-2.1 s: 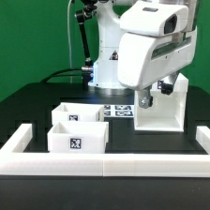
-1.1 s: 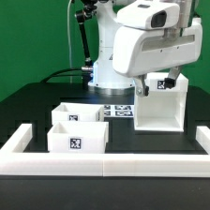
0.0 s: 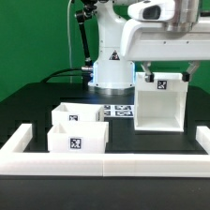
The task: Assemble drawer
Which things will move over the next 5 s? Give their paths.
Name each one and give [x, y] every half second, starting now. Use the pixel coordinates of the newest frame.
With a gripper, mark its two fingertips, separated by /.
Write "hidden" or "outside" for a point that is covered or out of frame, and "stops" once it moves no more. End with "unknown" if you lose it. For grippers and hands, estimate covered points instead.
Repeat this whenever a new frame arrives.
white drawer cabinet: [161, 102] [161, 102] [161, 102] [161, 102] [161, 102] [160, 102] [159, 102] [157, 108] [154, 116] [157, 122] [159, 122]
gripper: [154, 81]/[184, 80] [158, 76]/[187, 76] [158, 68]/[186, 68] [170, 77]/[198, 77] [171, 82]/[193, 82] [181, 82]/[182, 82] [181, 82]/[182, 82] [179, 85]/[181, 85] [178, 92]/[180, 92] [186, 99]/[188, 99] [188, 98]/[190, 98]

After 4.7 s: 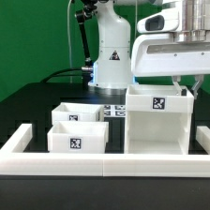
white drawer cabinet: [159, 123] [160, 121] [164, 119] [171, 119] [178, 120] [183, 123] [187, 127] stops
gripper: [187, 99]/[189, 99] [190, 99]/[192, 99] [192, 100]/[194, 100] [195, 99]/[197, 99] [197, 102]/[198, 103] [201, 106]/[202, 106] [206, 110]/[207, 110] [201, 108]/outside [192, 95]/outside [176, 76]/[204, 74] [159, 76]/[196, 73]

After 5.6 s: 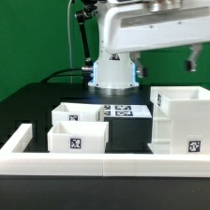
white drawer with knob: [78, 139] [78, 139] [78, 139] [78, 139] [78, 139] [78, 139] [78, 139] [75, 139] [70, 138] [72, 134] [79, 131]
gripper: [149, 76]/[187, 71] [98, 85]/[133, 81] [92, 96]/[127, 91] [76, 113]/[109, 109] [75, 125]/[109, 122] [78, 134]/[111, 131] [79, 142]/[111, 140] [86, 142]/[105, 140] [94, 140]/[96, 140] [97, 130]/[99, 130] [100, 125]/[102, 124]

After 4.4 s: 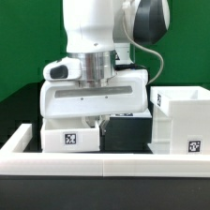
white drawer with knob: [71, 135] [77, 132] [85, 130] [96, 131] [106, 133] [112, 136] [120, 139] [127, 141] [134, 143] [136, 144] [138, 144]
gripper: [95, 135]/[97, 135] [100, 124]/[102, 124] [99, 125]/[100, 125] [101, 127]/[101, 126] [100, 127]/[100, 126] [109, 131]/[109, 131] [107, 132]/[107, 131] [123, 135]/[123, 134] [123, 137]/[123, 136] [126, 138]/[126, 137] [126, 139]/[126, 138]

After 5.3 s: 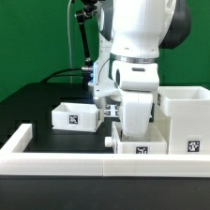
white drawer with knob: [139, 145] [140, 145] [144, 145] [148, 145] [148, 145] [148, 145] [148, 146] stops
gripper: [125, 139]/[125, 138] [126, 140]/[125, 139] [129, 140]/[129, 139] [136, 140]/[136, 139] [136, 141]/[136, 138] [136, 138]/[137, 127] [128, 117]/[128, 108] [106, 114]/[107, 105] [96, 125]/[97, 115] [100, 142]/[100, 129] [110, 148]/[109, 133]

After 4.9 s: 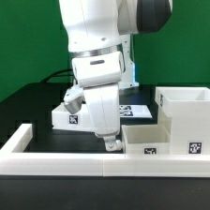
white drawer with knob: [148, 147] [148, 147] [151, 146] [160, 146] [170, 146] [179, 146] [184, 146] stops
gripper: [111, 148]/[109, 133] [110, 149]/[109, 134] [123, 156]/[121, 140] [135, 157]/[131, 140] [137, 157]/[133, 140] [158, 155]/[151, 138] [148, 154]/[141, 137] [104, 135]/[105, 121] [95, 112]/[100, 102] [92, 113]/[102, 103] [74, 103]/[97, 96]

